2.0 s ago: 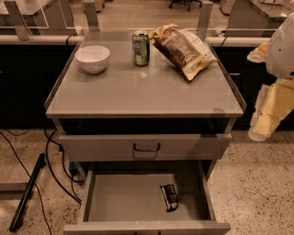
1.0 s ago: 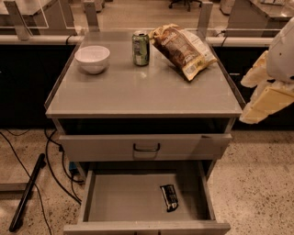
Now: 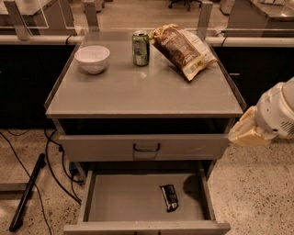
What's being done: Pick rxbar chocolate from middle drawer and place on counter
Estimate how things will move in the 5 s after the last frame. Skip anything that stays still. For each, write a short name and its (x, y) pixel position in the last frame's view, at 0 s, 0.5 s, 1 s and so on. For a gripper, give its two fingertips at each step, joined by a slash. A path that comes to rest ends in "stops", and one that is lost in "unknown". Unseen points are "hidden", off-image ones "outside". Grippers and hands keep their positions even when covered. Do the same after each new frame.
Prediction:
robot gripper with yellow fingers: (230, 141)/(229, 136) (223, 154)/(222, 150) (220, 170)/(218, 165) (217, 179)/(215, 173) (215, 182)/(213, 176) (211, 188)/(208, 182) (201, 194)/(200, 189) (188, 198)/(187, 193) (178, 200)/(177, 196) (171, 206)/(170, 202) (171, 205)/(170, 201)

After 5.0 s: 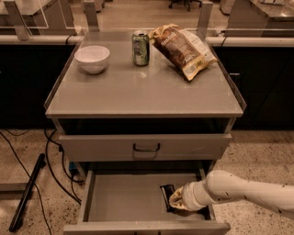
black rxbar chocolate bar: (170, 198) (170, 198) (170, 198) (170, 198) (170, 198) (171, 207) (171, 209) (171, 209) (171, 209) (171, 208) (170, 206)
robot gripper with yellow fingers: (171, 205)/(170, 201) (168, 202)/(167, 198) (169, 203)/(168, 198) (170, 203)/(169, 198) (170, 202)/(169, 197) (172, 214)/(167, 182) (175, 220)/(167, 171) (176, 220)/(169, 172) (178, 221)/(172, 175) (177, 220)/(172, 180) (176, 218)/(171, 183)

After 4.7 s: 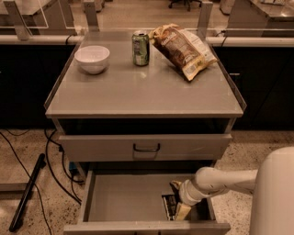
black rxbar chocolate bar: (170, 208) (170, 205) (170, 202) (171, 201) (171, 199) (172, 196) (173, 194) (175, 192) (181, 180) (186, 169) (187, 158)
robot gripper with yellow fingers: (177, 220)/(171, 182) (175, 216)/(171, 184) (173, 212)/(171, 185) (172, 210)/(171, 187) (172, 208)/(172, 186) (172, 206)/(173, 183) (173, 204)/(174, 182) (176, 203)/(177, 179) (183, 193)/(184, 167) (187, 184)/(187, 156) (188, 173)/(189, 143)

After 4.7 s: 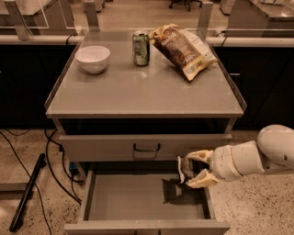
black rxbar chocolate bar: (186, 169) (188, 152) (190, 134) (186, 119) (171, 107) (158, 98) (152, 97) (150, 95) (150, 96) (150, 97) (151, 101)
robot gripper with yellow fingers: (187, 184)/(187, 156) (189, 167)/(190, 137) (191, 150)/(192, 119) (188, 134)/(188, 103) (172, 121)/(174, 92) (158, 112)/(161, 85) (152, 109)/(155, 84) (149, 106)/(152, 83) (149, 107)/(153, 83) (150, 109)/(155, 82) (152, 115)/(161, 78)

